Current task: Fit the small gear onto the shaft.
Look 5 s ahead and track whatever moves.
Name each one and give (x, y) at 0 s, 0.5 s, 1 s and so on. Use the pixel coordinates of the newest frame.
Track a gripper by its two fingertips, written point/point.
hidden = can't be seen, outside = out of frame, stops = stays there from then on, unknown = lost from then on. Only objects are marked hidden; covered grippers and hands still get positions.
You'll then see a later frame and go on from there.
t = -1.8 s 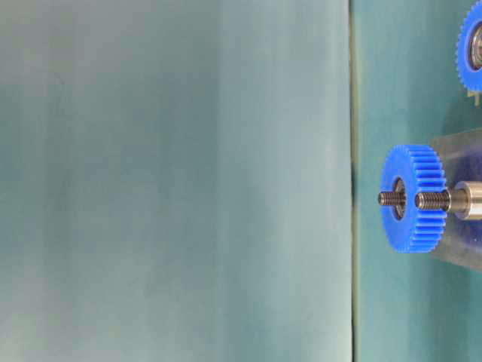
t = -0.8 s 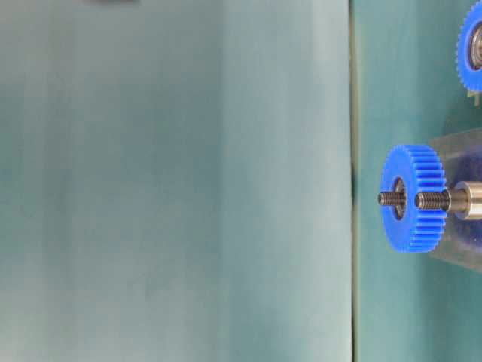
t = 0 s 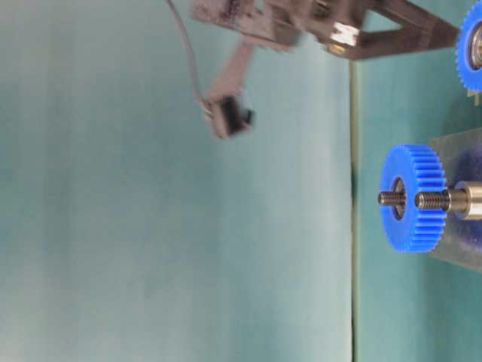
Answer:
small blue gear: (477, 46) (477, 46) (476, 43) (430, 86) (394, 130) (410, 168) (424, 200) (432, 200) (438, 201) stops
robot's right gripper: (463, 45)/(434, 38) outside/(451, 43) outside/(466, 46) (439, 69)/(425, 68) (376, 152)/(367, 147) (403, 201)/(391, 193) (407, 208)/(394, 199) (406, 211)/(394, 202) (401, 224)/(385, 210) (399, 226)/(399, 226) (414, 171)/(414, 171)

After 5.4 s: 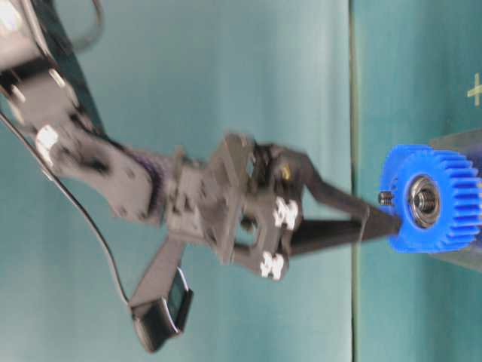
robot's right gripper: (388, 230)/(388, 230) (406, 223)/(406, 223) (419, 149)/(419, 148) (387, 207)/(386, 207) (412, 170)/(412, 170) (383, 154)/(383, 154) (418, 157)/(418, 157) (315, 118)/(315, 118) (323, 91)/(322, 91) (328, 81)/(328, 80) (318, 71)/(314, 72)

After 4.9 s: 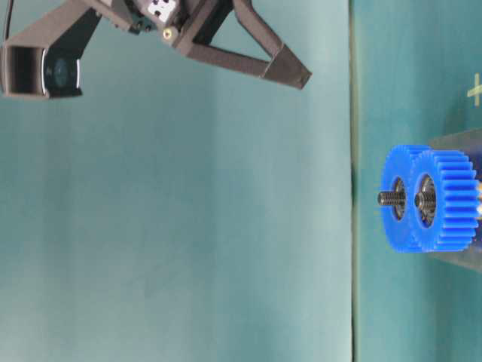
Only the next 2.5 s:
robot's right gripper: (308, 79)/(306, 79) (327, 64)/(321, 66) (311, 65)/(308, 68) (313, 67)/(310, 70) (306, 76)/(304, 79) (311, 75)/(310, 78)

